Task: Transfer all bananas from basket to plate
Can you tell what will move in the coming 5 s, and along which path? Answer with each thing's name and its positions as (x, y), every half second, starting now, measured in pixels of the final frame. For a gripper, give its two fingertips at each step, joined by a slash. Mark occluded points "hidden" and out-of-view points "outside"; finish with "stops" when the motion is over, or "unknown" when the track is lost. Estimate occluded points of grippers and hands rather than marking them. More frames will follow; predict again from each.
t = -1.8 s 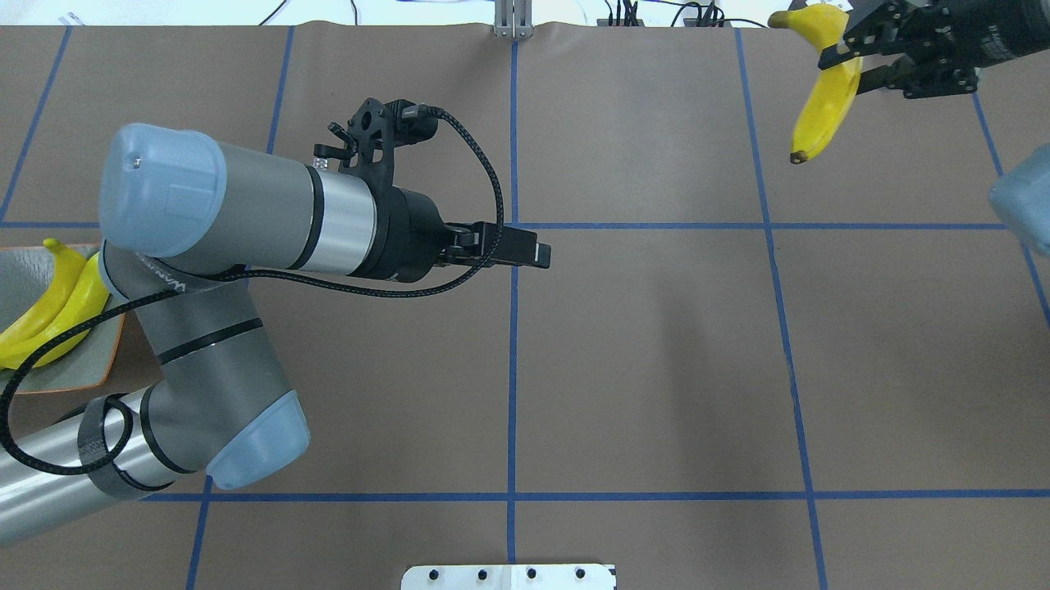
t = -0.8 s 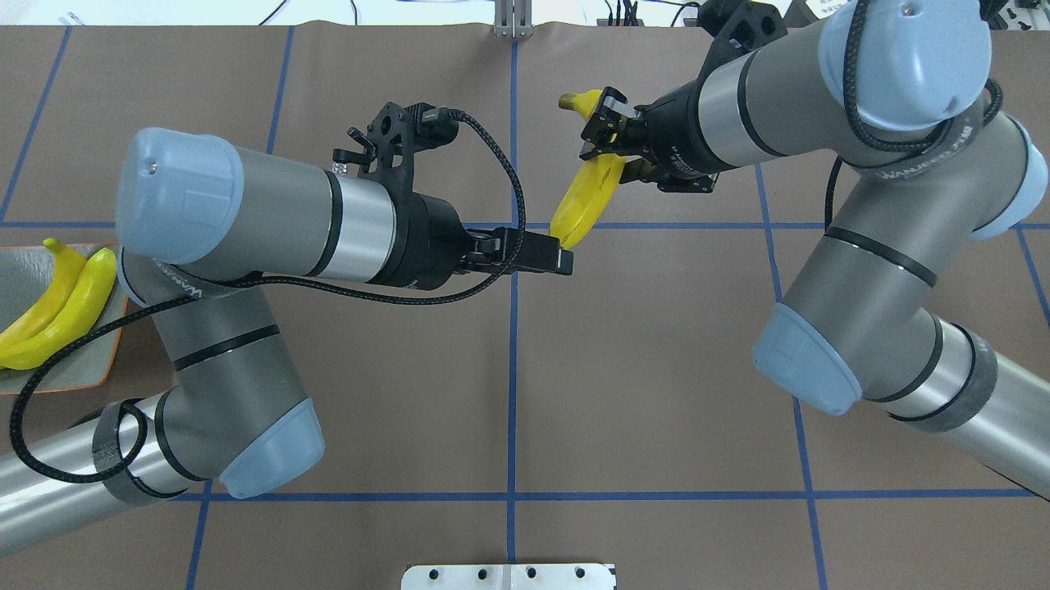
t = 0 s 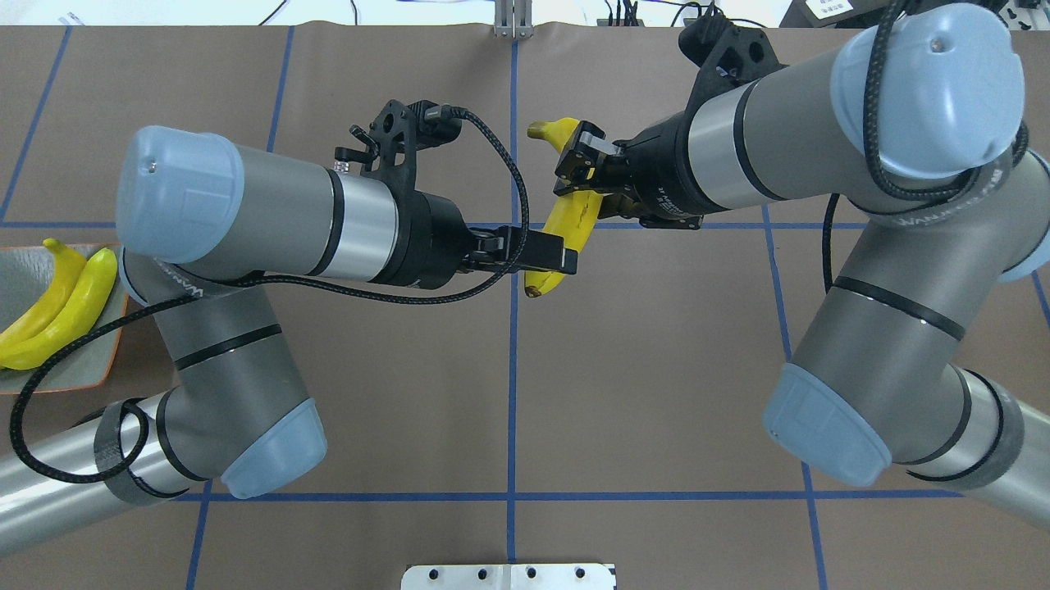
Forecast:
curved yellow banana: (566, 206) (557, 222) (551, 226) (546, 238) (448, 251) (345, 262) (210, 266) (115, 278) (79, 302) (73, 316) (71, 328)
robot's left gripper: (511, 262)/(574, 262) (520, 260)/(578, 261) (536, 261)/(573, 261) (537, 263)/(565, 264) (486, 277)/(512, 278) (331, 290)/(353, 296) (179, 291)/(199, 308) (75, 308)/(92, 331) (21, 327)/(37, 352) (9, 327)/(31, 362) (10, 314)/(41, 372)
robot's right gripper: (560, 189)/(595, 209) (550, 205)/(586, 224) (545, 208)/(581, 227) (534, 198)/(589, 225) (570, 154)/(643, 191) (691, 146)/(760, 167) (831, 150)/(901, 154) (983, 158)/outside outside outside outside

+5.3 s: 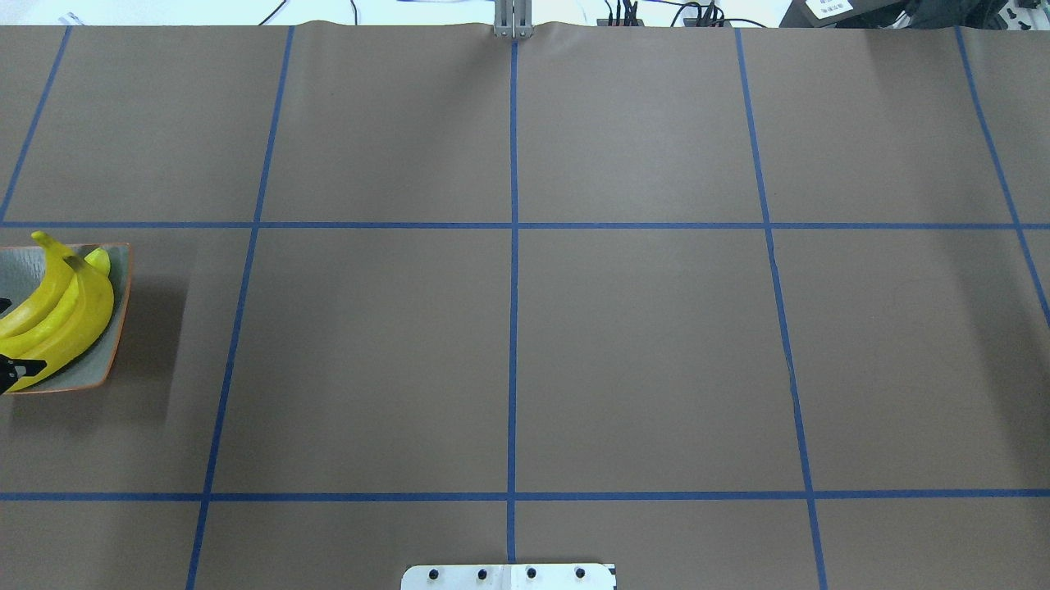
robot's left gripper: (17, 291)/(50, 346) (32, 274)/(67, 326) (32, 272)/(67, 325) (33, 271)/(68, 324) (37, 269)/(71, 322) (44, 266)/(78, 319) stops

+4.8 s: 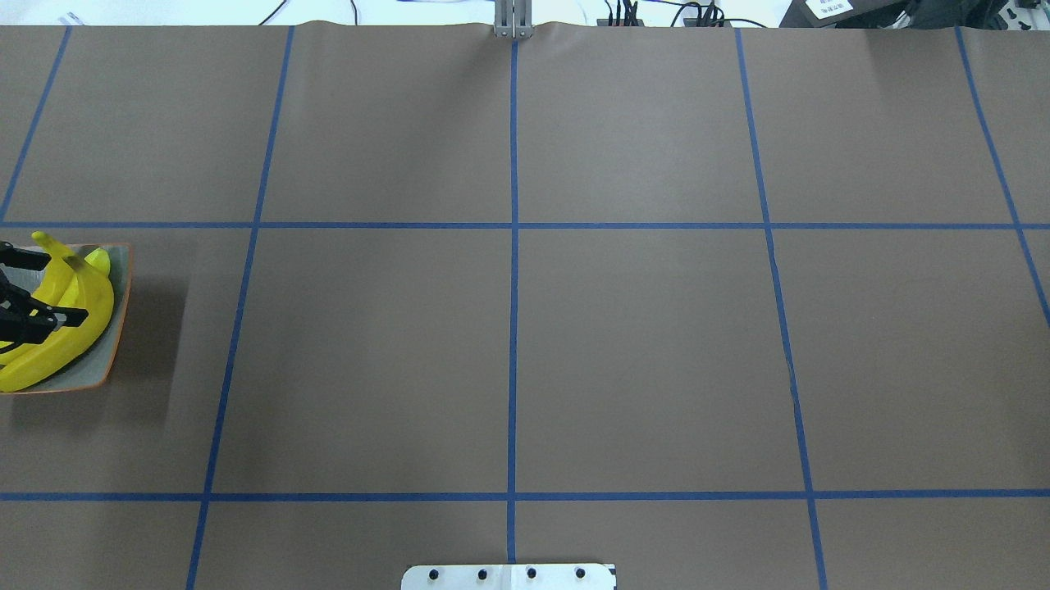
long yellow banana: hidden hidden hidden hidden (981, 129) (874, 154) (756, 180) (648, 208) (579, 242) (528, 271) (505, 287)
robot's left gripper: (50, 264)/(84, 316) (50, 265)/(84, 317) (51, 265)/(85, 317) (67, 256)/(103, 305) (166, 225)/(209, 252) (304, 214)/(358, 215) (397, 235)/(465, 232) (440, 247)/(511, 239) (456, 259)/(529, 247) (467, 266)/(537, 256) (500, 277)/(546, 272)
robot's right gripper: outside outside outside outside (976, 71)/(993, 91) (865, 79)/(880, 102) (743, 100)/(762, 123) (656, 142)/(677, 165) (567, 176)/(590, 198) (531, 194)/(556, 217) (519, 192)/(544, 215)

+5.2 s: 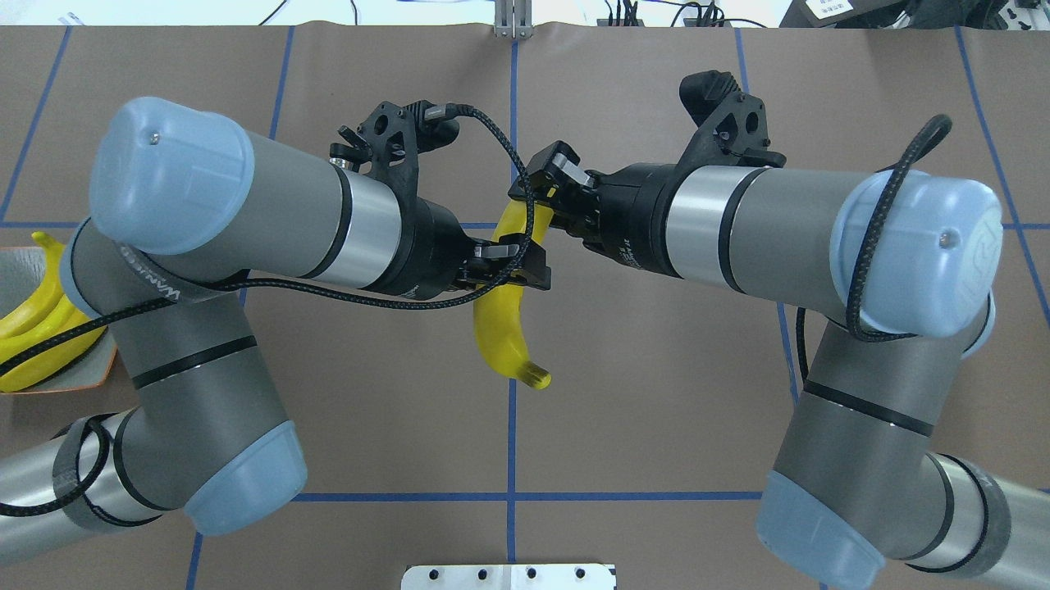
long yellow banana: (509, 287) (513, 275) (427, 284) (331, 295) (236, 306) (112, 308) (76, 315) (76, 326) (79, 343) stops
robot's left gripper: (508, 282)/(547, 278) (505, 287)/(537, 284) (474, 291)/(505, 288) (362, 285)/(390, 285) (223, 302)/(249, 312) (104, 292)/(125, 312) (70, 309)/(92, 327) (68, 321)/(90, 338) (44, 328)/(79, 353) (34, 318)/(84, 355) outside
robot's right gripper: (515, 189)/(541, 213) (510, 146)/(567, 204) (591, 84)/(645, 149) (733, 93)/(789, 135) (907, 132)/(971, 148) (1032, 149)/outside (1048, 152)/outside outside outside outside outside

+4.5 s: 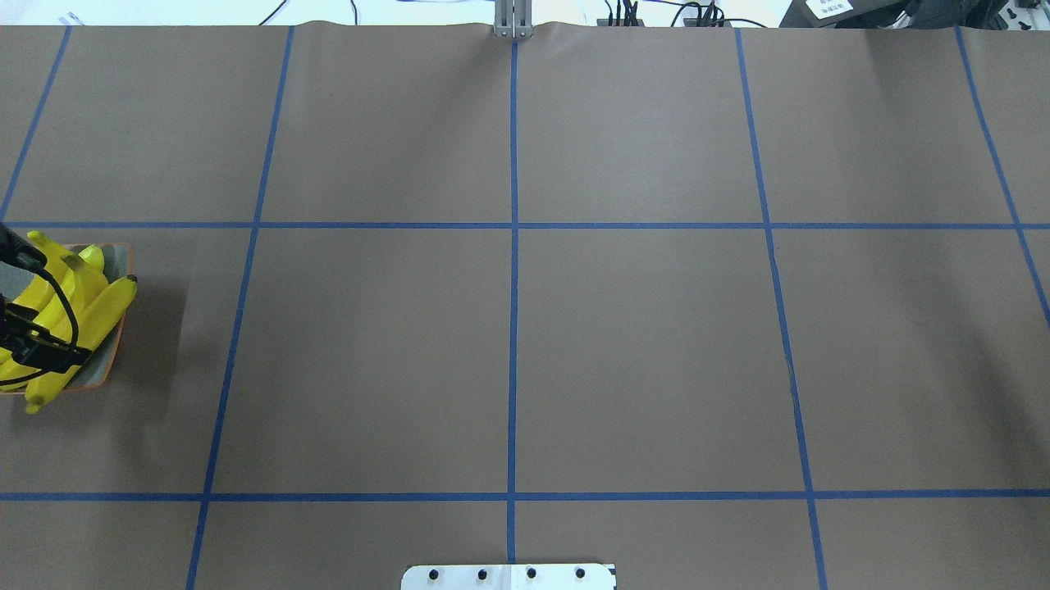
robot's left gripper: (35, 318)/(84, 356) outside outside outside outside outside outside outside outside outside outside

